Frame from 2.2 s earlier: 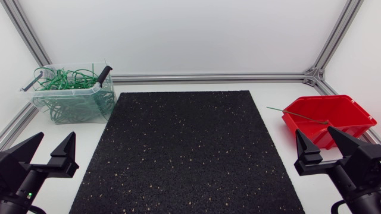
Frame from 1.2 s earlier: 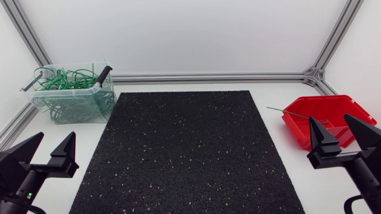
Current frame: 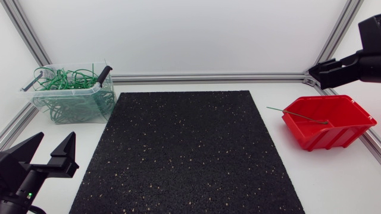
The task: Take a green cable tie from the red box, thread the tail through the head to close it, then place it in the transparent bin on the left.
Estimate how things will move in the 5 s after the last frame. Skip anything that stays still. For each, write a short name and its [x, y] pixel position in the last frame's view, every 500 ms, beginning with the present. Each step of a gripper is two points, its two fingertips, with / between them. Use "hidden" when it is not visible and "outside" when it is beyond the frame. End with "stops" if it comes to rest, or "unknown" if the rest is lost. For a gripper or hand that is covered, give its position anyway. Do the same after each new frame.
green cable tie: [297, 115] [297, 115] [297, 115] [297, 115] [297, 115] [297, 114] [309, 97] [323, 72] [310, 75] [278, 92] [243, 109]
robot's right gripper: [305, 72]/[340, 61] [294, 96]/[315, 80] [293, 119]/[298, 100] [287, 119]/[289, 101] [279, 120]/[281, 107] [280, 111]/[280, 110] [290, 92]/[290, 92] [311, 58]/[311, 58] [308, 50]/[308, 50] [260, 72]/[260, 72] [214, 95]/[214, 95]

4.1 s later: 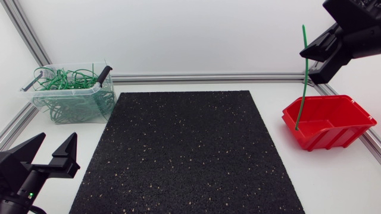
green cable tie: [306, 77] [271, 95] [236, 113] [207, 128] [203, 134] [200, 139] [197, 144] [197, 144] [197, 144] [196, 144] [192, 139]
robot's right gripper: [299, 55]/[299, 55] [253, 75]/[253, 75] [209, 105]/[209, 105] [184, 118]/[186, 116] [164, 139]/[180, 119] [221, 130]/[234, 111] [239, 145]/[245, 128] [238, 147]/[240, 134] [234, 148]/[235, 139] [236, 143]/[236, 142] [239, 131]/[239, 131]

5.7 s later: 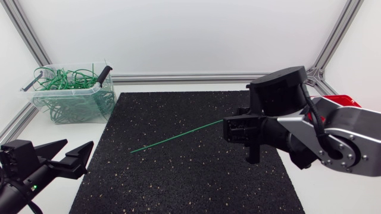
green cable tie: [186, 133] [163, 143] [146, 145] [139, 145] [135, 146] [133, 146] [128, 148] [125, 149] [121, 150] [123, 143] [127, 141]
robot's left gripper: [68, 140]/[95, 143] [93, 126]/[113, 128] [134, 125]/[145, 129] [156, 126]/[165, 131] [158, 128]/[164, 131] [159, 130]/[162, 131] [160, 133]/[160, 133] [161, 135]/[161, 135] [158, 140]/[158, 140] [154, 126]/[154, 126] [157, 121]/[157, 121]
robot's right gripper: [231, 120]/[231, 120] [207, 122]/[207, 122] [196, 115]/[196, 115] [188, 112]/[188, 112] [186, 113]/[186, 113] [184, 112]/[184, 112] [184, 111]/[184, 111] [186, 118]/[186, 111] [190, 114]/[192, 93] [201, 111]/[209, 87] [188, 124]/[197, 106]

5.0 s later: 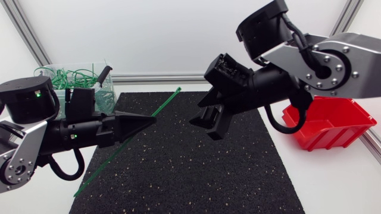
green cable tie: [127, 141] [127, 141] [127, 141] [132, 142] [142, 145] [161, 141] [169, 157] [165, 165] [164, 168] stops
robot's left gripper: [157, 121]/[157, 121] [156, 119]/[156, 119] [156, 119]/[156, 119] [156, 120]/[156, 120] [158, 123]/[159, 123] [152, 131]/[154, 132] [150, 121]/[151, 122] [161, 130]/[162, 132] [161, 130]/[162, 132] [161, 131]/[162, 133] [163, 134]/[163, 134]
robot's right gripper: [188, 124]/[197, 106] [166, 114]/[175, 104] [157, 105]/[162, 101] [155, 104]/[158, 103] [153, 104]/[153, 104] [162, 117]/[162, 117] [163, 143]/[163, 143] [159, 145]/[159, 145] [156, 151]/[156, 151] stops

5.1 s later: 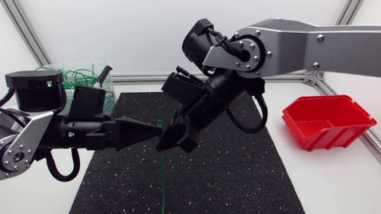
green cable tie: [163, 169] [161, 167] [169, 155] [175, 153] [175, 150] [174, 143] [170, 138] [167, 138] [167, 139] [168, 141] [170, 146]
robot's left gripper: [163, 134]/[163, 134] [161, 127]/[161, 127] [167, 102]/[167, 102] [174, 102]/[174, 102] [174, 103]/[174, 103] [173, 92]/[173, 92] [166, 84]/[166, 84] [164, 84]/[164, 84] [163, 83]/[163, 83] [166, 89]/[166, 89] [169, 93]/[169, 93]
robot's right gripper: [155, 151]/[155, 151] [161, 157]/[165, 143] [169, 147]/[172, 130] [167, 138]/[171, 123] [167, 138]/[171, 126] [167, 139]/[170, 127] [186, 143]/[191, 120] [196, 148]/[195, 112] [203, 146]/[196, 113] [191, 138]/[187, 106] [178, 123]/[165, 102]

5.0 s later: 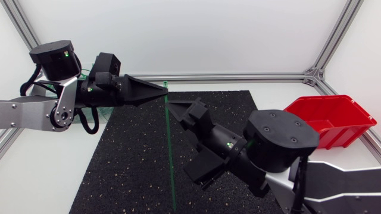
green cable tie: [170, 146] [167, 150] [168, 149] [165, 136] [164, 134] [163, 134] [163, 135] [163, 135] [167, 134] [170, 133] [171, 133]
robot's left gripper: [169, 93]/[169, 93] [167, 95]/[167, 95] [168, 96]/[168, 96] [163, 84]/[163, 84] [164, 86]/[164, 86] [163, 85]/[163, 85] [161, 85]/[161, 85] [161, 85]/[161, 85] [161, 89]/[161, 89] [159, 96]/[159, 96] [161, 97]/[161, 97]
robot's right gripper: [178, 123]/[165, 102] [167, 143]/[149, 136] [165, 166]/[148, 163] [166, 180]/[148, 178] [167, 174]/[156, 171] [164, 174]/[159, 172] [165, 176]/[161, 175] [165, 174]/[162, 174] [163, 171]/[163, 171] [154, 160]/[154, 160] [157, 166]/[157, 166]

